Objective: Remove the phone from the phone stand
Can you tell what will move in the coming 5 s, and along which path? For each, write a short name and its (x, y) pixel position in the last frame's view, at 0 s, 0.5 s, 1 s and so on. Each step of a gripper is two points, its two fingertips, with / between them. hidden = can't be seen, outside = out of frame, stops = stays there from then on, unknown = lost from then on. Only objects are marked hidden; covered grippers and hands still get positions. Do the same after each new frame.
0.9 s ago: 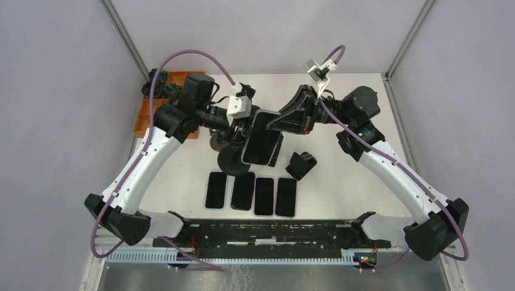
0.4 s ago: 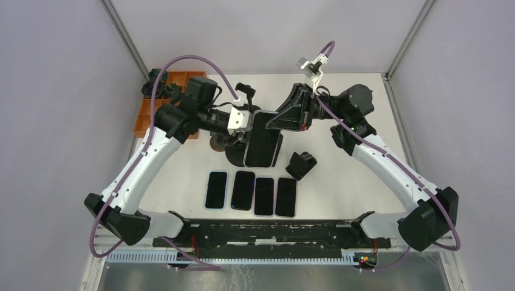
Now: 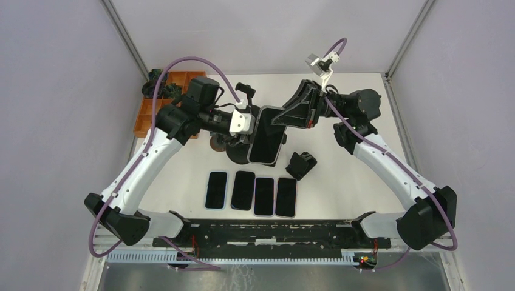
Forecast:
black smartphone with light edge: (267, 135) (299, 89) (319, 149) (319, 198) stops
black round-base clamp phone stand: (245, 143) (237, 161) (240, 150) (241, 142) (242, 142) (244, 146) (249, 149) (250, 147) (252, 148) (270, 124) (292, 109)
robot's left gripper: (263, 130)/(260, 143) (250, 148)/(248, 161) (250, 136)/(248, 150) (251, 127)/(250, 141) (251, 126)/(250, 140) (253, 131)/(252, 144) (259, 133)/(258, 146) (261, 133)/(259, 146) (261, 132)/(259, 145) (259, 110)/(258, 139) (217, 93)/(232, 111)
robot's right gripper: (273, 116)/(272, 115) (314, 74)/(313, 72) (324, 136)/(326, 136) (320, 185)/(322, 185) (320, 177)/(330, 178) (314, 130)/(333, 129) (284, 127)/(288, 117) (261, 137)/(263, 128) (261, 137)/(262, 134) (280, 112)/(281, 110) (300, 81)/(302, 82)

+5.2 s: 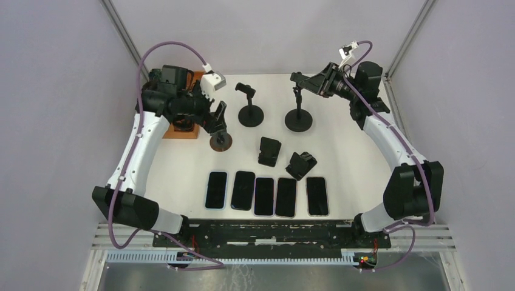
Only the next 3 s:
robot's left gripper: (211, 111)/(226, 125) (202, 118)/(219, 129) (193, 117)/(211, 127) (181, 130)/(200, 138) (193, 141)/(210, 147) (194, 139)/(212, 144) (187, 137)/(207, 141)
robot's right gripper: (300, 83)/(303, 84) (298, 83)/(300, 84) (300, 84)/(314, 83) (333, 105)/(355, 106) (354, 150)/(377, 158) (366, 147)/(389, 158) (368, 133)/(392, 144)

